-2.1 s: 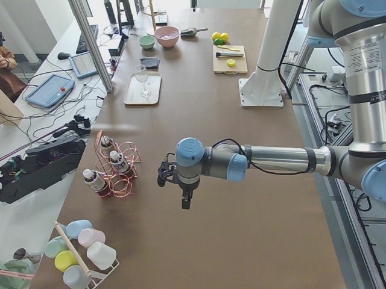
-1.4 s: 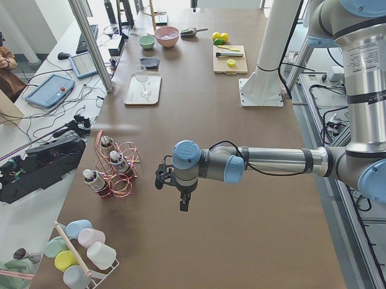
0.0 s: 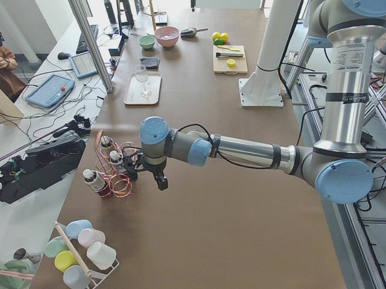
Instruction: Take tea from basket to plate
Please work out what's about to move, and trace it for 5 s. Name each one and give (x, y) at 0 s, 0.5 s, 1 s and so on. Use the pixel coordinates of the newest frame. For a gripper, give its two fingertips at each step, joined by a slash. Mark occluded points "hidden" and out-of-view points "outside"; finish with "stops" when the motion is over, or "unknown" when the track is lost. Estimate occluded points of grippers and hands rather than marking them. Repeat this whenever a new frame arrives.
copper wire basket: (117, 168) (117, 168) (117, 168) (117, 168) (117, 168) (117, 168) (117, 168) (117, 167) (117, 160) (117, 153) (127, 141)
tea bottle with white cap: (111, 152) (111, 152) (111, 152) (111, 152) (111, 152) (111, 152) (111, 152) (111, 151) (111, 143) (111, 135) (121, 124)
tea bottle with white cap: (121, 166) (121, 166) (121, 166) (121, 166) (121, 166) (121, 166) (121, 166) (121, 165) (122, 157) (123, 150) (132, 138)
tea bottle with white cap: (97, 183) (97, 183) (97, 183) (97, 183) (97, 183) (97, 183) (97, 183) (97, 182) (96, 174) (95, 166) (106, 153)
robot's left gripper: (161, 188)/(153, 170) (140, 171)/(131, 153) (126, 154)/(111, 140) (112, 145)/(93, 133) (103, 146)/(81, 137) (102, 150)/(80, 142) (103, 147)/(82, 140) (101, 146)/(84, 140) (95, 143)/(90, 141) (92, 133)/(87, 131) (112, 108)/(107, 105)
robot's right gripper: (192, 13)/(193, 8) (189, 13)/(190, 8) (186, 14)/(186, 9) (181, 17)/(179, 13) (183, 21)/(176, 18) (185, 29)/(175, 27) (186, 29)/(174, 27) (186, 31)/(173, 29) (187, 36)/(174, 35) (192, 42)/(180, 42) (195, 43)/(182, 43)

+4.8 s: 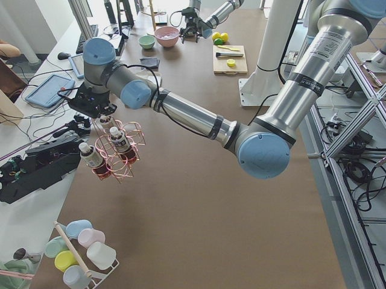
copper wire basket: (118, 149) (141, 130) (164, 111) (187, 92) (191, 86) (193, 82) (189, 80) (189, 77) (191, 76) (193, 77) (194, 77)
tea bottle with white cap: (112, 131) (134, 114) (157, 98) (179, 81) (183, 75) (184, 71) (181, 69) (182, 66) (183, 65) stops
tea bottle with white cap: (123, 146) (147, 127) (170, 109) (194, 91) (197, 84) (198, 79) (195, 77) (195, 75) (197, 75) (199, 76) (200, 77)
tea bottle with white cap: (95, 161) (122, 142) (149, 122) (177, 103) (182, 96) (184, 91) (181, 88) (180, 86) (181, 85) (184, 85) (187, 85)
robot's left gripper: (99, 117)/(94, 114) (133, 94)/(128, 91) (163, 81)/(159, 79) (181, 65)/(177, 64) (188, 58)/(184, 56) (189, 55)/(185, 54) (185, 53)/(182, 52) (185, 52)/(181, 51) (187, 52)/(183, 51) (189, 51)/(186, 50) (191, 51)/(187, 51)
robot's right gripper: (194, 43)/(182, 44) (194, 40)/(181, 41) (195, 39)/(181, 39) (196, 38)/(182, 37) (196, 38)/(183, 37) (197, 38)/(183, 37) (197, 38)/(183, 37) (196, 38)/(183, 37) (195, 41)/(182, 40) (187, 48)/(174, 46) (182, 52)/(170, 50)

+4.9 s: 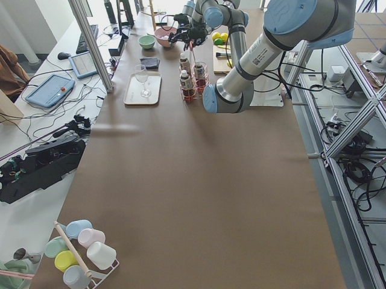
tea bottle with white cap: (185, 67) (185, 67) (185, 67) (185, 67) (186, 66) (186, 65) (186, 58) (185, 50) (174, 45) (161, 40) (151, 49)
robot's right gripper: (182, 51)/(169, 49) (185, 54)/(173, 53) (187, 57)/(175, 56) (186, 58)/(176, 57) (184, 58)/(178, 57) (184, 56)/(179, 56) (183, 50)/(178, 49) (183, 37)/(178, 36) (177, 27)/(172, 27) (159, 26)/(154, 25) (146, 37)/(142, 35)

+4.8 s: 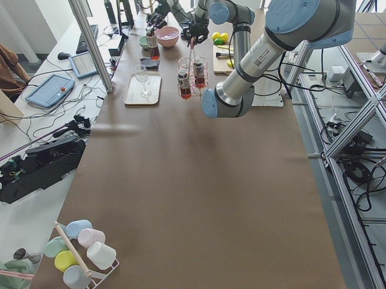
copper wire basket: (193, 73) (190, 79) (182, 90) (166, 111) (145, 136) (121, 162) (102, 181) stops
tea bottle with white cap: (153, 45) (148, 56) (145, 64) (145, 67) stops
tea bottle with white cap: (198, 73) (195, 79) (188, 90) (173, 110) (152, 134) (128, 159) (110, 178) (107, 178) (104, 178) (107, 178) (108, 178)
tea bottle with white cap: (184, 83) (179, 90) (170, 102) (153, 125) (130, 150) (103, 178) (82, 198) (79, 197) (76, 196) (79, 195) (80, 196)
robot's left gripper: (192, 49)/(188, 48) (189, 52)/(185, 51) (178, 63)/(174, 62) (158, 84)/(153, 83) (129, 112)/(124, 110) (102, 145)/(96, 144) (83, 160)/(76, 158) (75, 164)/(69, 162) (75, 160)/(69, 158) (75, 160)/(68, 158) (82, 162)/(60, 153)
robot's right gripper: (150, 32)/(146, 30) (143, 45)/(140, 43) (142, 53)/(139, 50) (143, 55)/(139, 52) (144, 56)/(141, 53) (144, 56)/(141, 54) (147, 56)/(140, 52) (148, 52)/(139, 47) (150, 42)/(140, 38) (158, 37)/(149, 35) (170, 36)/(165, 34)

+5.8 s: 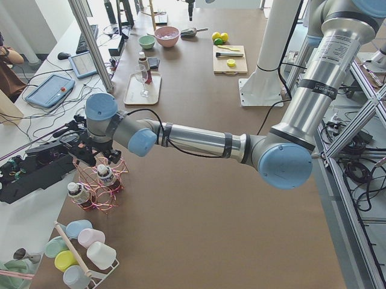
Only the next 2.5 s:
robot's left gripper: (110, 163)/(92, 151) (132, 174)/(119, 158) (139, 182)/(132, 163) (151, 192)/(150, 172) (162, 199)/(163, 178) (172, 203)/(170, 182)
robot's right gripper: (190, 22)/(190, 18) (200, 14)/(199, 10) (205, 11)/(205, 6) stops

